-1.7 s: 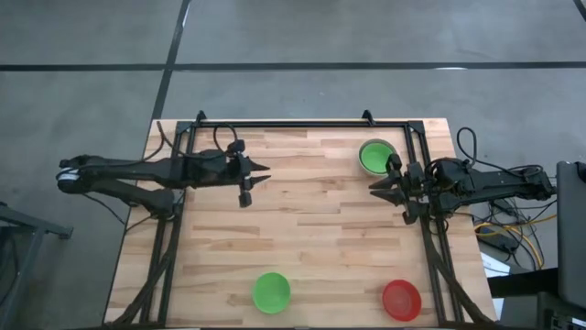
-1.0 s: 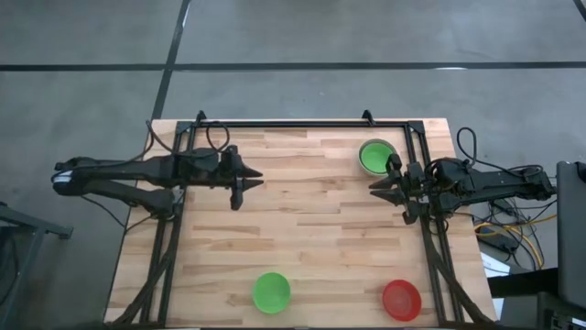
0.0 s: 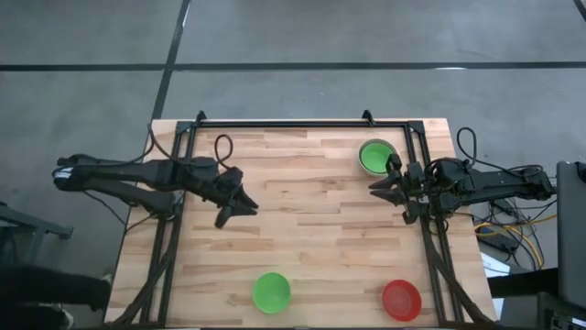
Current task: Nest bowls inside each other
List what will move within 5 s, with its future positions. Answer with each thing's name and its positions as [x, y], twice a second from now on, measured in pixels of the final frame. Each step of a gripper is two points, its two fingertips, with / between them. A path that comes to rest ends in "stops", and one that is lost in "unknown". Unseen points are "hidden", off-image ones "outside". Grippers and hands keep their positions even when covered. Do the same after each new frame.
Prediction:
robot's left gripper: [258, 207]/[257, 212] [258, 211]/[258, 217] [266, 231]/[266, 238] [266, 248]/[266, 254] [261, 263]/[262, 269] [265, 265]/[266, 271] [260, 262]/[262, 267] [254, 272]/[257, 277] [259, 269]/[261, 274] [266, 272]/[268, 278] [270, 271]/[272, 277]

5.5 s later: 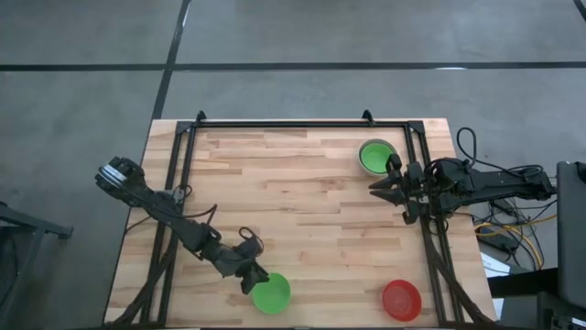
robot's left gripper: [268, 275]/[270, 279] [260, 276]/[262, 280] [258, 274]/[259, 279] [257, 274]/[259, 279] [256, 275]/[258, 280] [258, 278]/[260, 282] stops

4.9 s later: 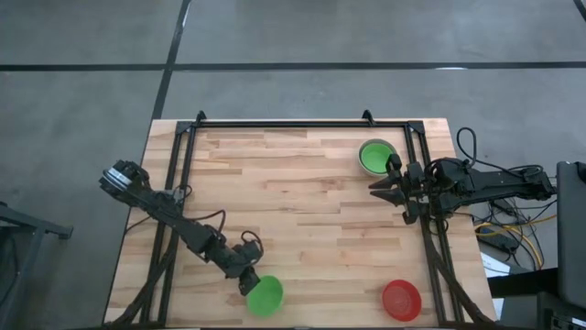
green bowl: [265, 296] [270, 286] [280, 270] [293, 251] [303, 226] [306, 210] [303, 203] [305, 203] [307, 204] stops
robot's left gripper: [259, 280]/[260, 280] [265, 271]/[265, 271] [274, 253]/[274, 253] [289, 235]/[289, 235] [300, 208]/[300, 208] [301, 193]/[301, 193] [294, 187]/[294, 187] [299, 189]/[299, 189] stops

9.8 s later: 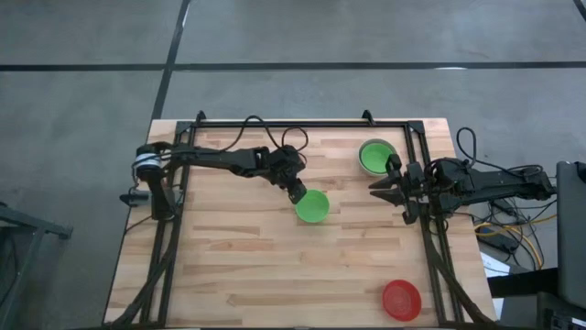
robot's left gripper: [304, 187]/[305, 189] [303, 180]/[304, 182] [286, 181]/[287, 183] [264, 184]/[264, 186] [256, 188]/[255, 190] [252, 190]/[252, 192] stops
robot's right gripper: [370, 193]/[369, 188] [370, 192]/[369, 189] [370, 193]/[369, 188] [370, 193]/[369, 188] [370, 193]/[369, 189] [370, 193]/[369, 188] [370, 193]/[369, 189] [370, 193]/[369, 188] [370, 193]/[369, 189] [353, 193]/[352, 190] [329, 188]/[330, 186]

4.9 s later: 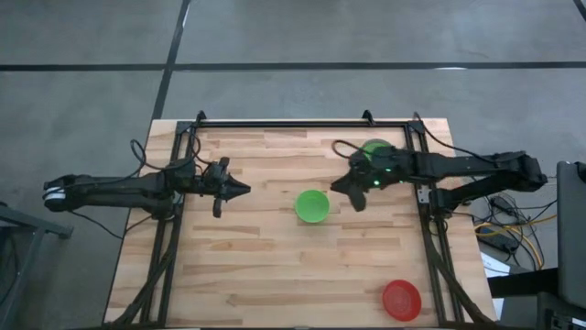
green bowl: [312, 206] [312, 206] [312, 206] [312, 206] [312, 206] [312, 206] [313, 206] [313, 207] [315, 211] [322, 206] [335, 184]
robot's right gripper: [331, 188]/[332, 186] [324, 194]/[327, 191] [323, 194]/[327, 189] [320, 196]/[325, 192] [323, 198]/[328, 194] [325, 203]/[328, 199] [326, 207]/[329, 205] [323, 207]/[326, 204] [322, 211]/[323, 210] [322, 203]/[322, 203] [337, 178]/[337, 178]

